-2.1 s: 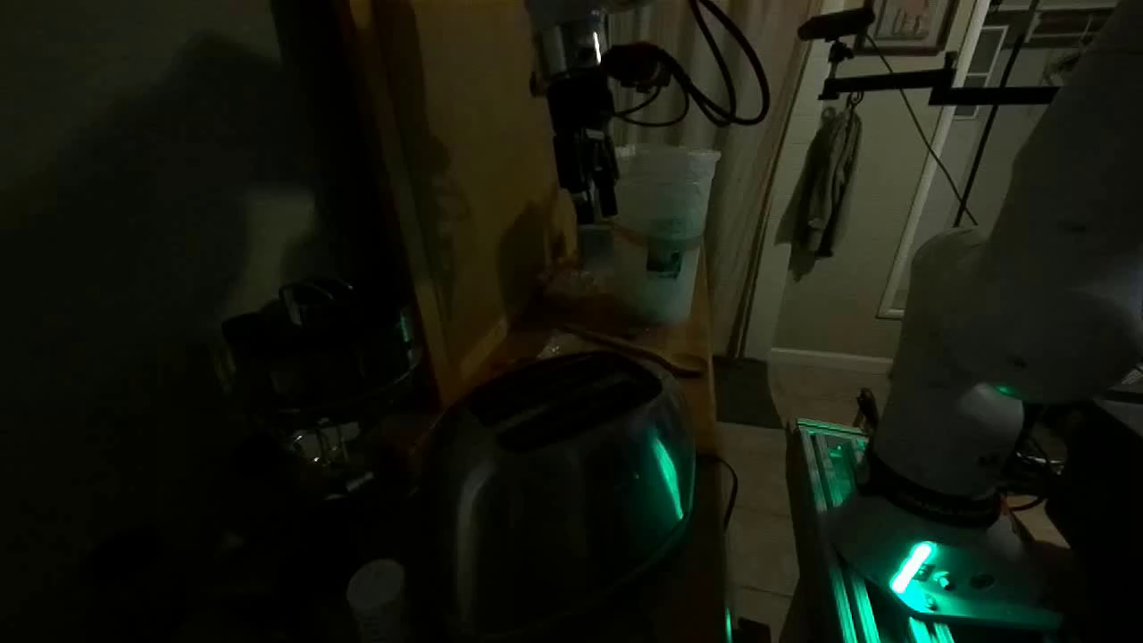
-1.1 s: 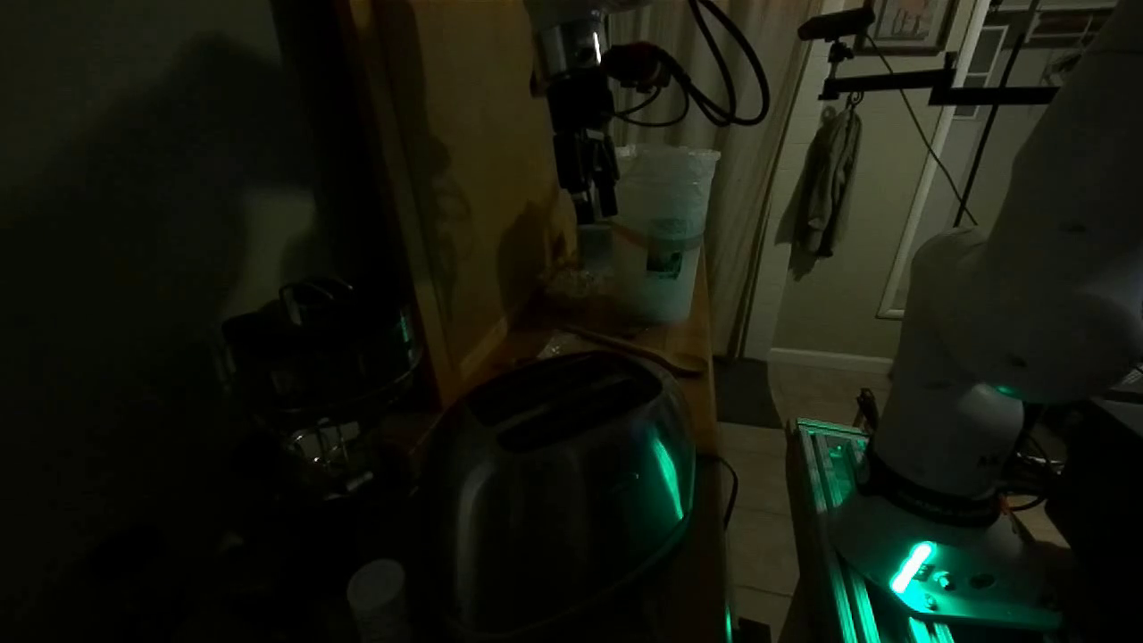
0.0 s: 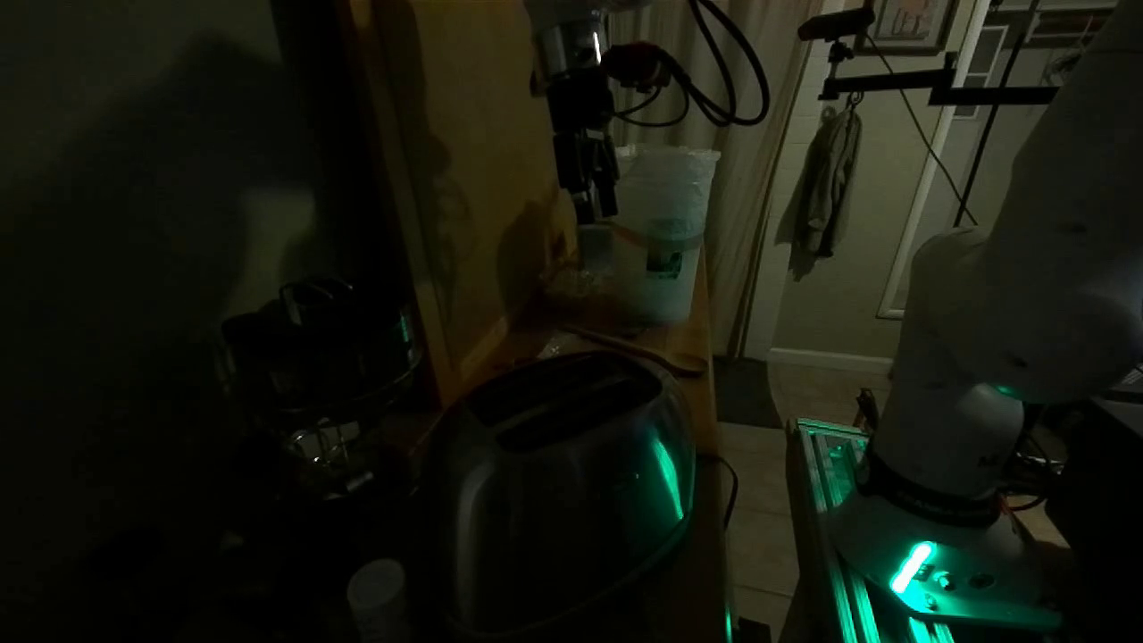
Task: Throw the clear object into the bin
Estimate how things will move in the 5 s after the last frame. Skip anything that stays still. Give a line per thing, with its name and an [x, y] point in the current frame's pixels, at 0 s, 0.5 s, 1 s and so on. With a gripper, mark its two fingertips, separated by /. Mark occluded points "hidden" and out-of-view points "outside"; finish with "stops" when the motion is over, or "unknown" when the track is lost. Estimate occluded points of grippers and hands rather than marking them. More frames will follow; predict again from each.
gripper: [609, 217]/[586, 225] [609, 217]/[586, 225] [609, 217]/[586, 225] [609, 217]/[586, 225] [590, 200]/[580, 212] [548, 212]/[560, 228] [537, 227]/[552, 245] [533, 259]/[560, 277] [540, 296]/[573, 316] [545, 309]/[577, 329] [542, 328]/[572, 347]

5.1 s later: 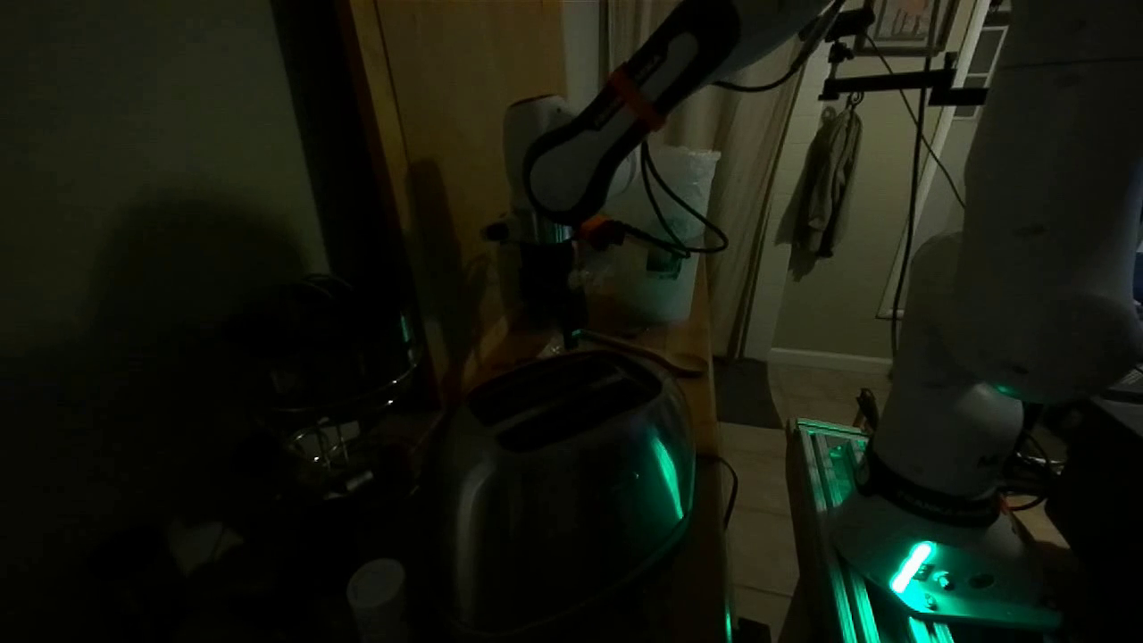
clear plastic bag: [555, 357] [555, 357] [555, 358] [554, 359] [556, 350] [557, 307] [561, 283] [571, 236] [589, 164] [604, 132] [616, 127]
gripper: [540, 329]/[569, 349] [535, 336]/[556, 353] [535, 343]/[551, 357] [541, 349]/[544, 352] [547, 346]/[547, 347] [548, 291]/[548, 291] [549, 246]/[549, 246] [551, 214]/[551, 215] [582, 130]/[582, 130] [572, 95]/[572, 95] [575, 94]/[574, 95]

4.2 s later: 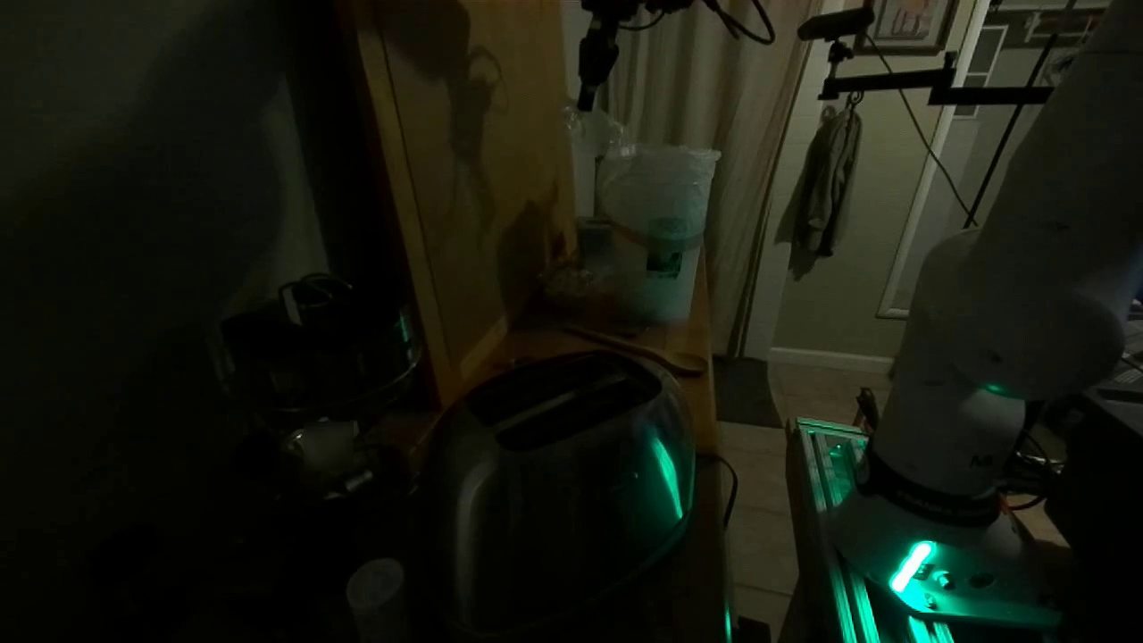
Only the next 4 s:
clear plastic bag: [597, 136] [609, 130] [621, 124] [630, 120] hidden hidden hidden hidden hidden
gripper: [582, 111]/[582, 111] [567, 94]/[567, 94] [590, 92]/[590, 92] [626, 89]/[626, 89] [633, 104]/[633, 105] [642, 108]/[636, 116] [635, 84]/[634, 96] [602, 86]/[617, 96] [555, 112]/[579, 126]

